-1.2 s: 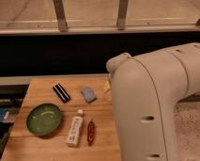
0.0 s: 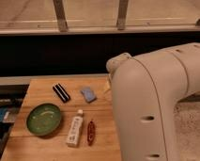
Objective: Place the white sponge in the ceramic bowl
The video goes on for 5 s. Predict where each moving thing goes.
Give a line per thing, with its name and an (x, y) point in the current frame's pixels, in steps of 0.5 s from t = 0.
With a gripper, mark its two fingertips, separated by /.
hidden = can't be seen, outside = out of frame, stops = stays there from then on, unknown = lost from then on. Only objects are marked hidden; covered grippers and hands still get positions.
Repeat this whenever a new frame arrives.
pale blue-white sponge: (88, 95) (88, 95) (88, 95) (88, 95) (88, 95) (88, 95) (88, 95) (88, 95) (88, 94) (85, 90) (74, 85)
robot's right gripper: (105, 92)/(122, 86) (105, 92)/(122, 86) (98, 93)/(115, 85) (87, 92)/(103, 83) (85, 91)/(100, 82) (82, 95)/(96, 85) (83, 99)/(97, 89) (85, 100)/(95, 93) (89, 97)/(91, 95) (89, 93)/(90, 92) (78, 87)/(79, 86)

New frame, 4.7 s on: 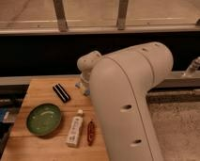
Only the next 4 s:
pale blue-white sponge: (83, 88) (70, 85) (66, 86) (63, 89) (49, 102) (42, 109) (42, 110) stops
robot's right gripper: (86, 90)/(87, 89) (71, 87)/(72, 86) (69, 87)/(70, 86) (66, 90)/(67, 89) (53, 102)/(54, 101) (45, 110)/(45, 109) (46, 113)/(47, 111) (43, 119)/(49, 107) (41, 122)/(50, 104)

